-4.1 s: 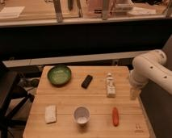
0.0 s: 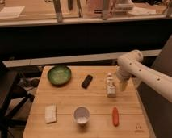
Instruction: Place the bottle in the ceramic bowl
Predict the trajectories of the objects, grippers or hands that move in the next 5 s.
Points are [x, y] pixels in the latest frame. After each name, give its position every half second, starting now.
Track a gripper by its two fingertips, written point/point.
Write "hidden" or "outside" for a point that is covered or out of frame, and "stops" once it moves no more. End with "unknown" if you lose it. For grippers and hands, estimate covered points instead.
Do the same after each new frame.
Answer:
white labeled plastic bottle: [111, 86] [111, 86] [111, 86] [111, 86] [110, 86] [108, 86] stops
robot's right gripper: [123, 91]/[116, 76] [122, 92]/[114, 77] [121, 92]/[113, 78] [120, 93]/[112, 80] [118, 94]/[109, 80] [114, 90]/[107, 81] [110, 89]/[104, 80] [103, 82]/[102, 80] [99, 78]/[98, 76] [102, 84]/[96, 75] [101, 85]/[92, 73]

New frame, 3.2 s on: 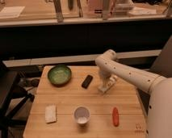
robot's right gripper: [106, 85]/[102, 79] [100, 80]/[100, 79] [99, 81]/[95, 76] [103, 85]/[95, 73] [101, 85]/[93, 74] [101, 86]/[92, 74] [102, 88]/[93, 75] [99, 86]/[92, 77] [96, 83]/[93, 79] [94, 83]/[90, 77] [104, 88]/[95, 75]

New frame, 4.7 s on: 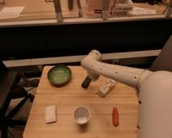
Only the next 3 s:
white labeled plastic bottle: [107, 88] [107, 87] [107, 86] [107, 86] [106, 86] [105, 83] [103, 79]
robot's right gripper: [98, 85]/[92, 76] [107, 90]/[99, 76] [113, 94]/[105, 80] [111, 94]/[103, 81] [106, 92]/[101, 84] [103, 86]/[102, 84] [101, 81]/[101, 80]

